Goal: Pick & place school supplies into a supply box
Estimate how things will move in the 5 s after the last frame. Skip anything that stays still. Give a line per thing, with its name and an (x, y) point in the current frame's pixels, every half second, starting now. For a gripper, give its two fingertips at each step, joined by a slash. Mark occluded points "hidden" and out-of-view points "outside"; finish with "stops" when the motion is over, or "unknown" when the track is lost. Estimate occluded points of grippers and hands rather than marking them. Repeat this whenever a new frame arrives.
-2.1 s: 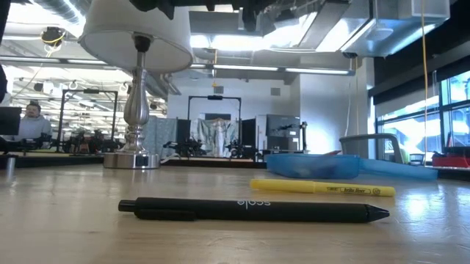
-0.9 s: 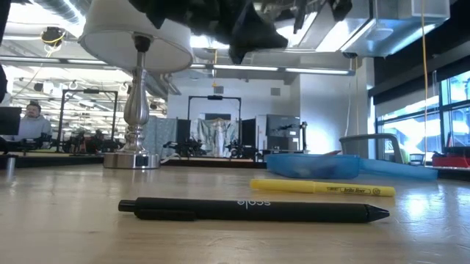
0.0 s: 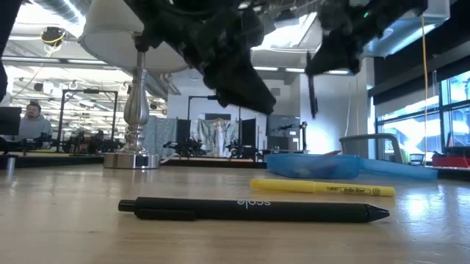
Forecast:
yellow highlighter: (322, 188) (322, 188) (322, 188) (322, 188) (322, 188) (324, 188) (325, 187) (325, 166) (326, 116) hidden hidden
slim dark pen: (311, 85) (314, 136) (318, 145) (321, 156) (320, 168) stops
robot's left gripper: (272, 111)/(273, 104) (270, 124)/(270, 117) (273, 134)/(274, 127) (285, 167)/(288, 162) (283, 172)/(284, 168) (270, 186)/(270, 186) (267, 188)/(267, 189) (267, 187)/(267, 188) (275, 143)/(276, 142) (276, 37)/(277, 34) outside
robot's right gripper: (306, 74)/(307, 76) (306, 129)/(308, 130) (307, 142)/(309, 143) (306, 141)/(310, 143) (305, 141)/(311, 144) (305, 140)/(310, 144) (304, 140)/(309, 143) (291, 84)/(293, 91) (311, 20)/(307, 32) outside outside

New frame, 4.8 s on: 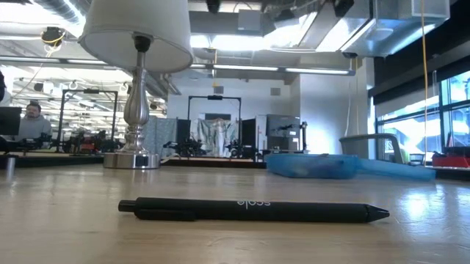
yellow highlighter: hidden hidden hidden hidden hidden hidden hidden hidden (300, 41) (319, 89) (320, 129)
robot's left gripper: outside outside outside outside outside outside outside (253, 2)/outside (248, 23)/(246, 14) (244, 91)/(242, 79) (229, 88)/(223, 74)
robot's right gripper: outside outside outside outside outside outside outside outside (295, 32)/(295, 35) (312, 82)/(314, 84) (311, 129)/(313, 131)

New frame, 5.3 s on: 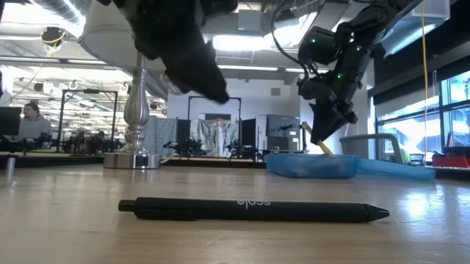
black Scale pen: (253, 210) (253, 210) (253, 210) (261, 209) (270, 205) (271, 201) (272, 197) (273, 196) (275, 195) (276, 194) hidden
yellow highlighter: (321, 144) (320, 144) (320, 144) (320, 144) (320, 144) (318, 132) (316, 120) (316, 142) (316, 159) stops
robot's left gripper: (225, 101)/(221, 90) (209, 162)/(193, 153) (195, 215)/(171, 218) (186, 230)/(175, 236) (193, 226)/(189, 229) (203, 220)/(199, 223) (217, 196)/(215, 198) (220, 194)/(218, 196) (222, 191)/(221, 192) (227, 188)/(226, 189) (251, 129)/(251, 129)
robot's right gripper: (313, 143)/(316, 144) (313, 145)/(315, 146) (312, 145)/(315, 146) (313, 145)/(315, 146) (312, 144)/(315, 145) (309, 120)/(311, 123) (304, 105)/(305, 107) (308, 135)/(310, 136) (306, 139)/(310, 142) (293, 70)/(292, 76) (325, 35)/(322, 43)

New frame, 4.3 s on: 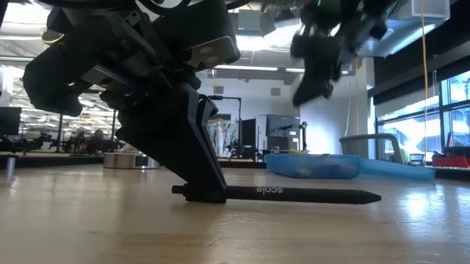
black Scale pen: (276, 194) hidden hidden hidden hidden hidden hidden hidden (295, 32) (309, 91) (313, 129)
robot's left gripper: (222, 191)/(220, 192) (235, 175)/(235, 176) (251, 60)/(251, 60) outside outside outside outside outside (247, 11)/(250, 5) (233, 38)/(236, 32) (232, 38)/(236, 32)
robot's right gripper: (295, 102)/(295, 107) (312, 46)/(309, 53) (342, 3)/(336, 12) outside outside outside outside outside outside (304, 81)/(305, 83) (300, 128)/(301, 129)

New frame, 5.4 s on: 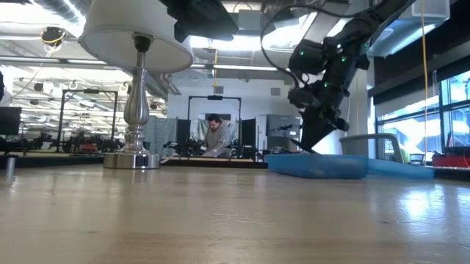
black Scale pen: (314, 153) (317, 156) (317, 156) (315, 157) (311, 158) (311, 158) (311, 158) (302, 158) (294, 157) (294, 153) (317, 153)
blue plastic supply box: (348, 166) (348, 166) (348, 166) (348, 166) (348, 166) (348, 166) (348, 166) (343, 166) (333, 167) (315, 169) (329, 172)
dark sharpened pencil: (308, 159) (308, 159) (308, 159) (307, 159) (304, 160) (304, 160) (304, 160) (295, 158) (287, 156) (291, 146) (334, 128)
robot's left gripper: (232, 38)/(236, 32) (232, 39)/(236, 31) (232, 38)/(236, 31) (232, 38)/(236, 31) (232, 39)/(236, 32) (232, 39)/(236, 32) (232, 39)/(236, 32) (232, 39)/(236, 32) (232, 39)/(236, 32) (232, 39)/(236, 32) (237, 47)/(240, 40)
robot's right gripper: (304, 149)/(305, 149) (303, 154)/(308, 157) (295, 124)/(299, 129) (303, 143)/(307, 146) (303, 152)/(308, 154) (289, 140)/(293, 144) (286, 145)/(291, 148) (285, 157)/(291, 160) (285, 155)/(289, 159) (304, 150)/(301, 157) (358, 149)/(344, 158)

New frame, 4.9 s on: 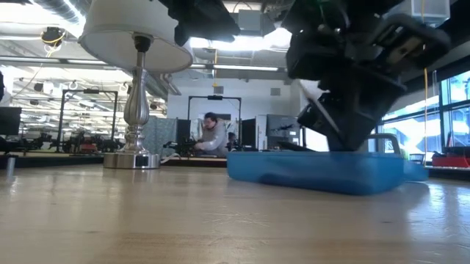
black Scale pen: (315, 153) (324, 152) (332, 151) (334, 150) (334, 150) (321, 151) (315, 152) (315, 152) (314, 152) (296, 153) (273, 154)
blue plastic supply box: (327, 172) (339, 173) (352, 174) (353, 173) (336, 172) (321, 173) (315, 173) (315, 173) (314, 172) (284, 171) (247, 169)
dark sharpened pencil: (332, 128) (341, 129) (349, 130) (349, 132) (348, 141) (339, 145) (322, 150) (314, 152) (314, 152) (296, 153) (274, 154)
robot's left gripper: (234, 40)/(237, 33) (262, 116)/(263, 114) (263, 134)/(263, 134) (266, 148)/(266, 148) (262, 160)/(262, 160) (262, 157)/(262, 157) (266, 153)/(266, 152) (270, 148)/(270, 148) (271, 147)/(271, 147) (271, 146)/(271, 146) (266, 146)/(266, 146)
robot's right gripper: (350, 148)/(336, 157) (393, 156)/(374, 166) (381, 152)/(366, 163) (373, 148)/(359, 160) (373, 150)/(360, 162) (344, 146)/(336, 153) (337, 143)/(325, 148) (348, 139)/(333, 145) (362, 148)/(343, 156) (324, 152)/(314, 159) (291, 155)/(290, 160)

